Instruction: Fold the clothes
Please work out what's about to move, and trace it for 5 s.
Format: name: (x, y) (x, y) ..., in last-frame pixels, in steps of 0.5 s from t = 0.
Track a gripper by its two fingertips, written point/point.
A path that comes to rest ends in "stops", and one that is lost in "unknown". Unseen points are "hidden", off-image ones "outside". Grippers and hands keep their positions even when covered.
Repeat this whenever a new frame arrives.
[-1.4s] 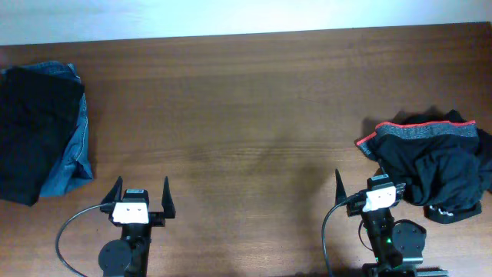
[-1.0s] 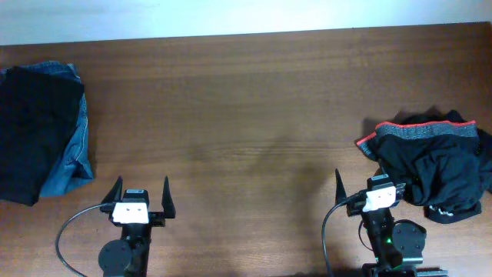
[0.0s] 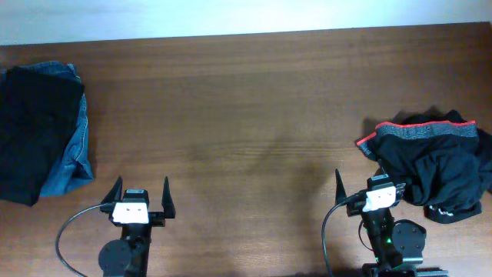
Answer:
robot's left gripper: (120, 178)/(162, 178) (120, 178)/(162, 178) (120, 178)/(162, 178) (120, 178)/(163, 178) (120, 178)/(162, 178) (120, 178)/(162, 178) (120, 178)/(162, 178) (120, 178)/(163, 178) (113, 171)/(158, 170) (139, 101)/(179, 111) (216, 81)/(240, 96)
robot's right gripper: (339, 171)/(380, 161) (339, 171)/(380, 161) (339, 171)/(380, 161) (339, 171)/(380, 161) (339, 171)/(380, 161) (339, 171)/(380, 161) (339, 171)/(380, 161) (339, 170)/(380, 160) (339, 168)/(381, 157) (354, 124)/(400, 116) (366, 127)/(405, 139)

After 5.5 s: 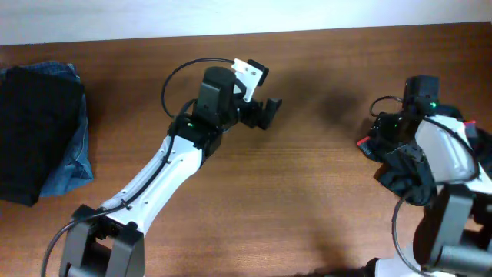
black leggings with red and grey waistband: (427, 157) (427, 155) (398, 123) (361, 102) (312, 97) (263, 101) (246, 128) (253, 142) (258, 151) stops
crumpled dark garment: (438, 168) (438, 168) (438, 168) (436, 167) (431, 165) (425, 164) (420, 165) (417, 166) (416, 166) (418, 166) (437, 159)
robot's left gripper: (247, 83)/(279, 101) (234, 79)/(269, 94) (191, 58)/(232, 69) (135, 63)/(181, 67) (95, 67)/(145, 66) (84, 68)/(135, 66) (76, 70)/(127, 66) (106, 70)/(151, 71) (157, 85)/(192, 89) stops
robot's right gripper: (378, 135)/(409, 152) (395, 136)/(396, 136) (378, 103)/(379, 103) (311, 45)/(311, 45) (255, 35)/(255, 35) (194, 39)/(194, 39) (184, 77)/(217, 44) (309, 81)/(350, 73) (350, 127)/(385, 131) (387, 155)/(387, 156) (483, 121)/(483, 122)

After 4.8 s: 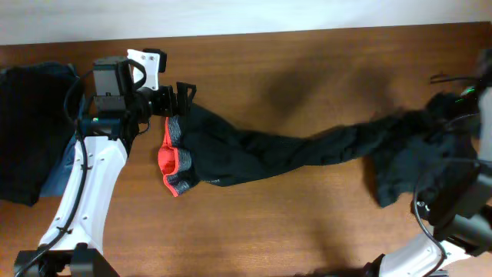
black leggings with red and grey waistband: (260, 148) (260, 148) (261, 148) (261, 148) (261, 148) (261, 148) (261, 148) (260, 146) (251, 130) (233, 99) (227, 99)
robot's left gripper: (157, 84)/(192, 88) (157, 84)/(192, 88) (163, 102)/(185, 103) (161, 101)/(183, 101) (161, 106)/(190, 108) (166, 105)/(196, 107) (177, 107)/(193, 109) (185, 105)/(186, 105) (178, 73)/(180, 73) (157, 25)/(160, 25) (162, 28)/(164, 28)
robot's right gripper: (443, 132)/(443, 132) (468, 107)/outside (369, 96)/(408, 103) (354, 114)/(389, 119) (351, 117)/(384, 123) (351, 117)/(384, 123) (351, 116)/(384, 122) (352, 115)/(383, 121) (350, 112)/(380, 117) (331, 105)/(358, 106) (324, 100)/(347, 103)

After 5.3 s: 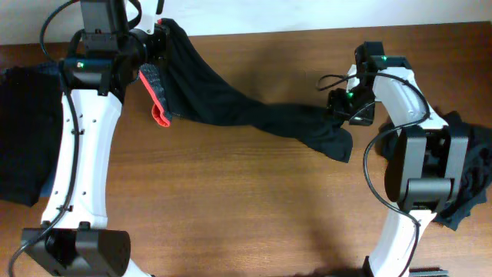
black leggings with red and grey waistband: (224, 99) (224, 99) (228, 98) (236, 96) (244, 96) (252, 109) (254, 112) (254, 112) (254, 112) (254, 110) (258, 107)
robot's left gripper: (162, 32)/(165, 32) (162, 32)/(165, 33) (162, 33)/(165, 33) (160, 33)/(163, 34) (149, 37)/(151, 37) (128, 51)/(171, 56) (141, 116)/(179, 112) (171, 156)/(184, 154) (178, 171)/(191, 167) (183, 157)/(186, 156) (180, 122)/(180, 122)
robot's right gripper: (325, 116)/(348, 122) (334, 109)/(356, 115) (341, 118)/(341, 119) (366, 66)/(367, 66) (395, 28)/(396, 28) stops

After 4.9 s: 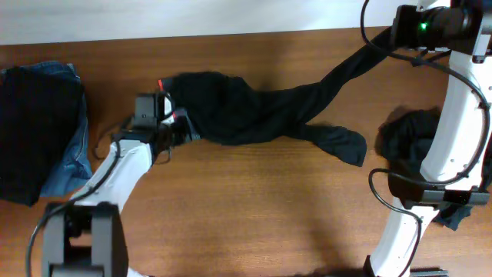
black leggings with red and grey waistband: (256, 108) (265, 102) (234, 83) (227, 84) (212, 106) (206, 113) (227, 83) (230, 82) (226, 85) (224, 88) (221, 92)
robot's left gripper: (182, 131)/(182, 131) (154, 69)/(154, 69) (99, 15)/(99, 15) outside (42, 14)/(42, 14) (50, 5)/(50, 5) (114, 8)/(114, 8) (110, 15)/(110, 15) (113, 18)/(113, 18) stops
robot's right gripper: (397, 30)/(397, 30) (395, 33)/(396, 33) (462, 31)/(462, 31) outside outside outside (447, 50)/(447, 50) (396, 26)/(396, 25) (369, 36)/(370, 36) (373, 61)/(373, 61) (378, 52)/(398, 41)

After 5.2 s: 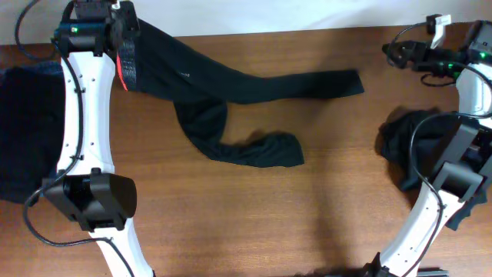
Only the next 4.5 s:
black leggings with red and grey waistband: (219, 95) (228, 107) (228, 107) (228, 107) (230, 106) (244, 104) (258, 101) (269, 99) (269, 99) (259, 106)
robot's left gripper: (113, 17)/(114, 17) (100, 31)/(142, 25) (115, 97)/(155, 90) (129, 119)/(165, 112) (129, 112)/(165, 105) (129, 112)/(165, 105) (129, 112)/(165, 105) (128, 125)/(165, 118) (150, 126)/(176, 120) (161, 124)/(162, 124)
robot's right gripper: (383, 48)/(398, 48) (377, 66)/(393, 74) (347, 96)/(370, 102) (297, 127)/(320, 127) (289, 149)/(306, 150) (306, 151)/(306, 151) (372, 126)/(372, 126) (375, 119)/(405, 134) (371, 119)/(402, 133) (371, 118)/(402, 133)

